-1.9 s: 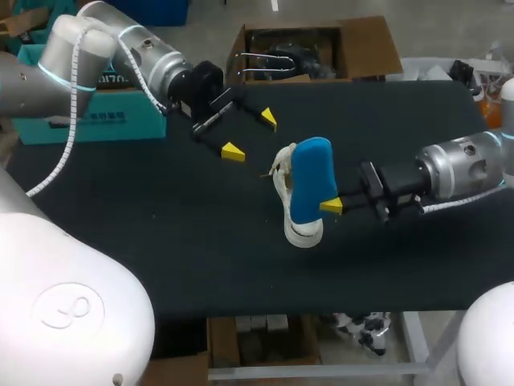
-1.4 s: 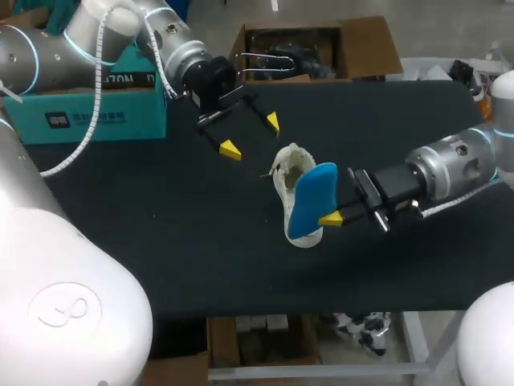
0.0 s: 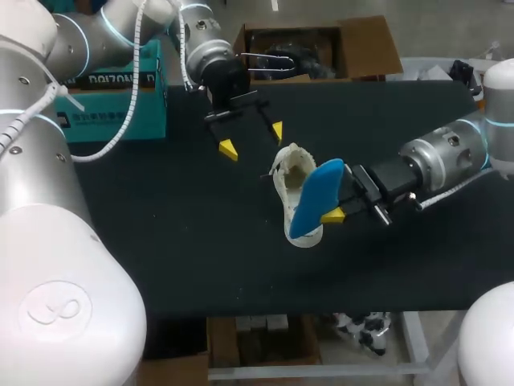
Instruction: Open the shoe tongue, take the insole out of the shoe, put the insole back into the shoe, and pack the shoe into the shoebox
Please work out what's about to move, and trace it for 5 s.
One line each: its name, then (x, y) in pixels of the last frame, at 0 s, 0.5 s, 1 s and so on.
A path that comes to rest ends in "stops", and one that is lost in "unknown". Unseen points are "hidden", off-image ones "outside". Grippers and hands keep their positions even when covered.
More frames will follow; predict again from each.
insole with blue underside: (317, 199) (312, 193) (309, 188) (308, 184) (306, 180) (303, 179) (301, 180) (301, 185) (303, 189) (304, 193) (305, 195)
robot's left gripper: (257, 142) (257, 142) (252, 150) (260, 164) (274, 182) (279, 186) (280, 185) (284, 188) (291, 190) stops
robot's right gripper: (327, 216) (326, 214) (319, 209) (323, 206) (320, 202) (317, 201) (315, 199) (315, 199) (313, 198) (316, 200) (313, 205)

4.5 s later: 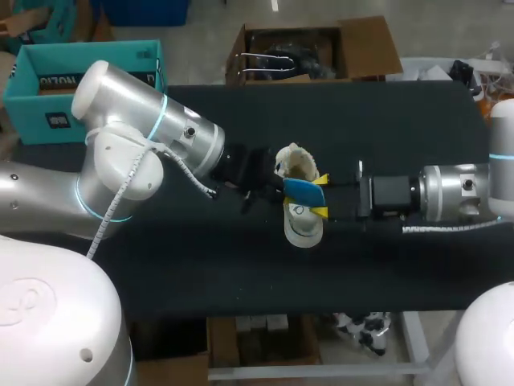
insole with blue underside: (304, 193) (305, 195) (306, 197) (305, 199) (304, 200) (304, 202) (304, 203) (304, 202) (304, 200) (302, 202) (302, 204)

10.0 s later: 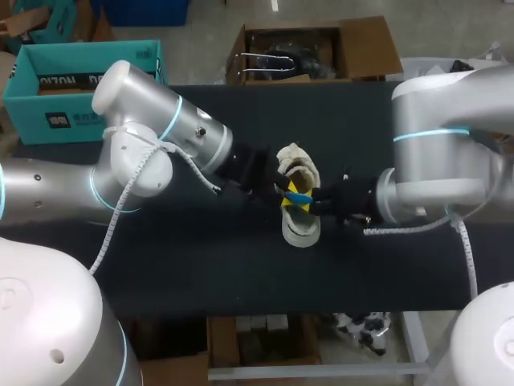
robot's left gripper: (290, 195) (282, 193) (258, 186) (251, 183) (245, 184) (227, 180) (227, 186) (229, 202) (236, 204) (252, 209) (265, 197)
robot's right gripper: (306, 205) (310, 207) (308, 213) (306, 219) (303, 212) (297, 221) (295, 219) (327, 206) (352, 191) (378, 173) (384, 178)

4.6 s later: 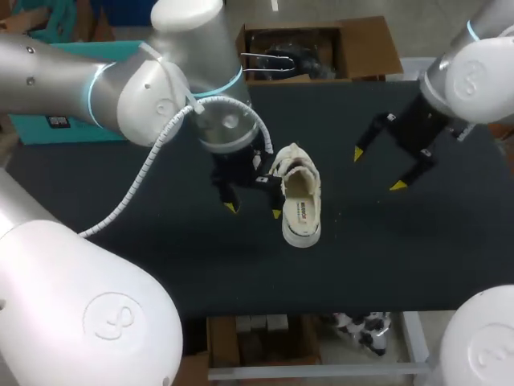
white canvas shoe: (298, 195) (298, 195) (298, 195) (297, 194) (291, 193) (279, 186) (254, 165) (202, 118) (121, 55) (67, 54) (52, 57)
insole with blue underside: (299, 197) (299, 197) (299, 197) (298, 197) (292, 196) (278, 190) (251, 169) (198, 122) (118, 60) (64, 59) (49, 62)
robot's left gripper: (255, 206) (265, 195) (274, 188) (280, 180) (281, 181) (266, 170) (250, 159) (198, 82) (103, 19) (49, 23) (31, 29)
robot's right gripper: (380, 171) (384, 178) (396, 169) (400, 177) (399, 174) (407, 167) (410, 167) (411, 169) (397, 161) (393, 154) (392, 153)

